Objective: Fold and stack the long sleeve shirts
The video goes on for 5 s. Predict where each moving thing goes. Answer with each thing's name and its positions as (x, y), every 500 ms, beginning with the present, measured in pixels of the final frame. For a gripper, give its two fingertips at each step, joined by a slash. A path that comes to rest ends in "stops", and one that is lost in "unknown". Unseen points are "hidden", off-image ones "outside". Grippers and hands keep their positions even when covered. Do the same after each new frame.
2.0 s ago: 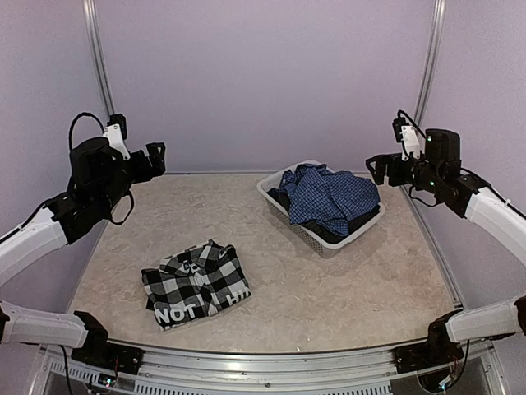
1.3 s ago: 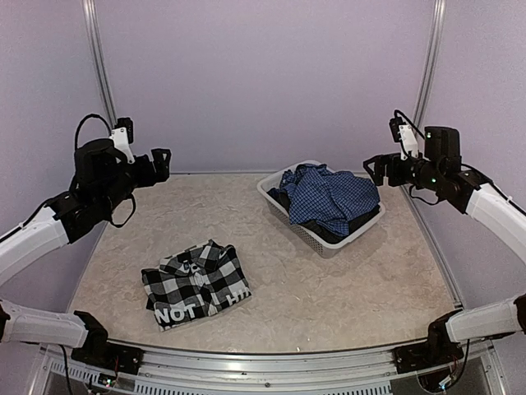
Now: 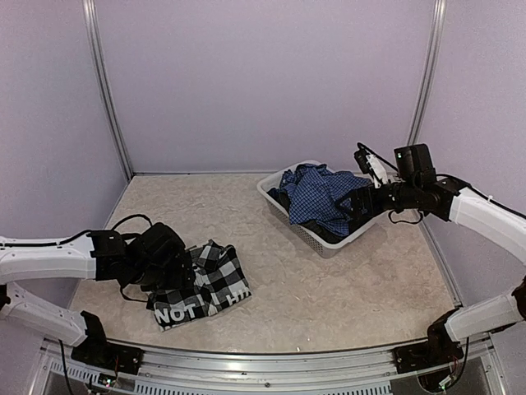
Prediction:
black and white plaid shirt: (197, 285) (193, 280) (175, 239) (175, 239) (169, 228) (161, 223) (152, 220) (144, 218) stops
white laundry basket: (321, 211) (321, 211) (321, 211) (321, 211) (321, 211) (321, 211) (321, 211) (321, 211) (326, 210) (374, 213) (394, 206)
blue checked shirt: (327, 196) (327, 196) (327, 196) (327, 196) (327, 196) (327, 196) (327, 196) (328, 196) (333, 195) (378, 199) (396, 194)
black shirt: (325, 212) (325, 212) (325, 212) (325, 212) (325, 212) (325, 212) (325, 212) (325, 212) (330, 211) (378, 214) (398, 206)
robot's left gripper: (163, 279)/(194, 275) (175, 273)/(203, 268) (164, 230)/(192, 227) (165, 240)/(193, 238) (157, 239)/(178, 236) (148, 231)/(171, 231) (135, 225)/(158, 228) (133, 219)/(163, 222) (148, 203)/(179, 205) (165, 207)/(197, 213) (171, 211)/(203, 219)
robot's right gripper: (336, 204)/(358, 196) (330, 205)/(355, 196) (322, 216)/(346, 206) (322, 217)/(345, 206) (321, 217)/(345, 207) (320, 217)/(344, 207) (316, 211)/(339, 201) (305, 227)/(326, 215) (310, 240)/(314, 237) (349, 233)/(353, 232) (361, 218)/(365, 218)

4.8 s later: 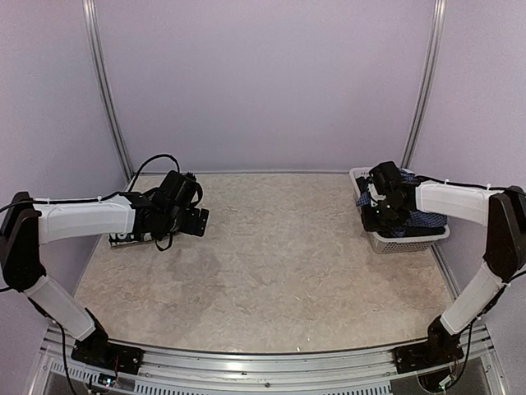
white laundry basket: (398, 211) (389, 200) stops
blue checked shirt: (401, 200) (391, 188) (392, 190) (392, 190) (392, 189) (353, 167) (296, 223) (280, 251) (279, 257) (291, 245) (311, 235)
black shirt: (403, 213) (394, 198) stops
robot's left gripper: (170, 211)/(202, 219) (172, 207)/(204, 215) (174, 209)/(206, 218) (173, 206)/(206, 215) (174, 207)/(207, 215) (171, 201)/(205, 207) (138, 177)/(171, 171) (180, 201)/(210, 201) (199, 243)/(226, 249) (198, 246)/(225, 254) (218, 226)/(239, 239)
robot's right gripper: (365, 226)/(369, 226) (348, 214)/(365, 212) (357, 181)/(383, 179) (373, 194)/(395, 191) (383, 194)/(384, 194) (358, 124)/(358, 124) (283, 170)/(283, 170) (291, 209)/(309, 200) (287, 256)/(301, 245) (294, 223)/(294, 223) (333, 177)/(333, 177)

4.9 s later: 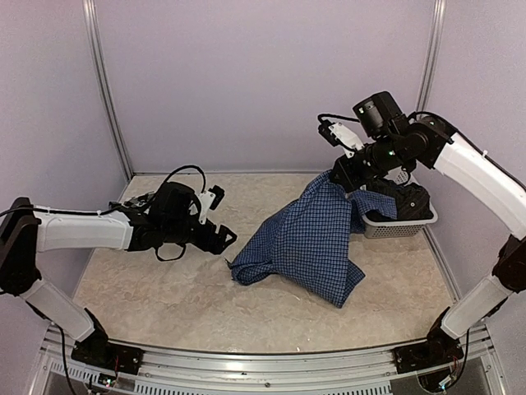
blue checked shirt: (311, 236) (311, 227) (311, 217) (306, 229) (292, 260) (289, 267) (289, 267) (290, 254) (293, 228) (298, 219) (303, 210)
robot's left gripper: (214, 226)/(236, 238) (257, 237)/(271, 261) (263, 217)/(282, 242) (234, 210)/(259, 235) (164, 180)/(195, 188) (213, 196)/(242, 209) (229, 225)/(254, 238) (221, 238)/(240, 247) (238, 195)/(259, 211) (244, 208)/(268, 231) (240, 206)/(271, 226)
robot's right gripper: (332, 178)/(332, 178) (319, 122)/(319, 121) (317, 95)/(317, 95) (307, 133)/(307, 133) (215, 224)/(225, 216) (285, 217)/(303, 209) (299, 252)/(314, 244) (298, 220)/(298, 220) (302, 140)/(302, 140) (310, 119)/(310, 119) (309, 105)/(309, 105)

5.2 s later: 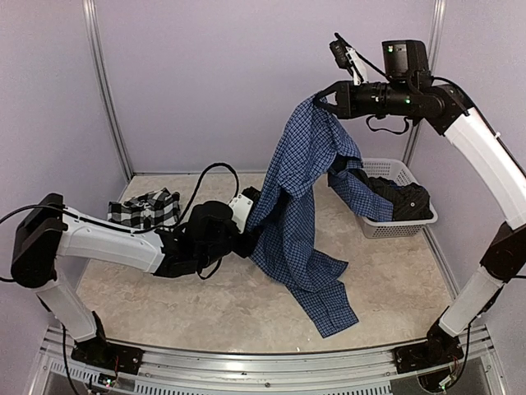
blue checked shirt: (304, 207) (266, 171) (268, 165) (246, 171) (236, 190) (286, 227) (289, 240) (290, 240) (290, 241) (289, 247) (288, 255)
robot's left gripper: (244, 215)/(263, 227) (203, 129)/(203, 129) (199, 104)/(199, 104) (161, 98)/(162, 98) (195, 82)/(195, 82) (262, 145)/(263, 145) (303, 178)/(303, 178) (308, 186)/(308, 186) (308, 186)/(308, 186) (288, 201)/(303, 207) (229, 196)/(250, 209)
robot's right gripper: (315, 99)/(315, 99) (342, 102)/(342, 102) (342, 104)/(343, 104) (318, 139)/(318, 138) (329, 148)/(329, 148) (354, 196)/(355, 195) (340, 194)/(359, 186) (310, 195)/(324, 178) (302, 190)/(306, 181) (323, 202)/(323, 201) (367, 245)/(367, 245)

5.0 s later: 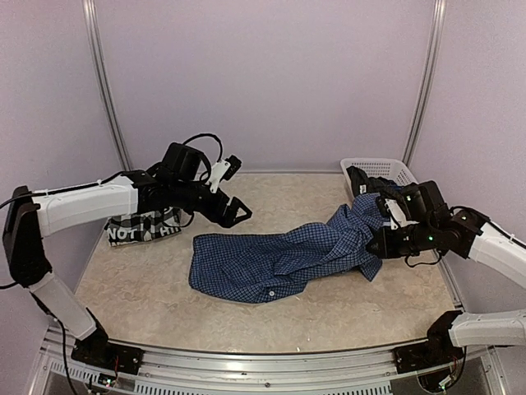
robot's left gripper: (229, 200)/(250, 214) (223, 238)/(239, 255) (226, 240)/(240, 262) (220, 256)/(234, 280) (210, 263)/(221, 280) (218, 267)/(218, 269) (217, 225)/(217, 225) (214, 217)/(214, 218) (208, 208)/(209, 208) (207, 203)/(207, 203) (205, 205)/(205, 206)
robot's right gripper: (368, 248)/(368, 248) (371, 260)/(372, 260) (367, 244)/(368, 244) (367, 231)/(367, 231) (366, 227)/(367, 227) (366, 227)/(366, 227) (366, 222)/(384, 221) (352, 229)/(370, 225) (347, 232)/(362, 227) (339, 264)/(353, 259) (332, 281)/(348, 273)

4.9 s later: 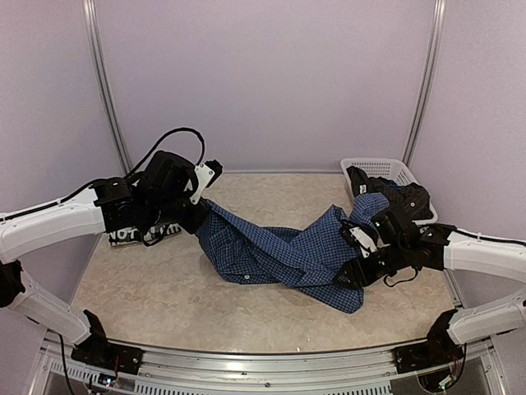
blue checked shirt: (293, 251) (293, 251) (289, 251) (283, 216) (269, 172) (271, 154) (261, 165) (253, 170) (257, 119) (249, 134) (236, 161)
robot's left gripper: (205, 205)/(205, 205) (202, 204)/(202, 204) (199, 203)/(199, 204) (189, 191)/(189, 191) (155, 67)/(155, 67) (121, 74)/(121, 74) (101, 68)/(101, 68) (148, 74)/(148, 74) (142, 46)/(142, 46) (120, 70)/(120, 70) (110, 60)/(111, 60)
robot's right gripper: (334, 281)/(349, 273) (330, 282)/(345, 273) (332, 285)/(340, 280) (338, 244)/(338, 243) (338, 95)/(339, 94) (390, 84)/(391, 83) (410, 78)/(410, 78) (352, 88)/(353, 88) (352, 38)/(352, 38) (338, 86)/(339, 86) (332, 85)/(332, 85)

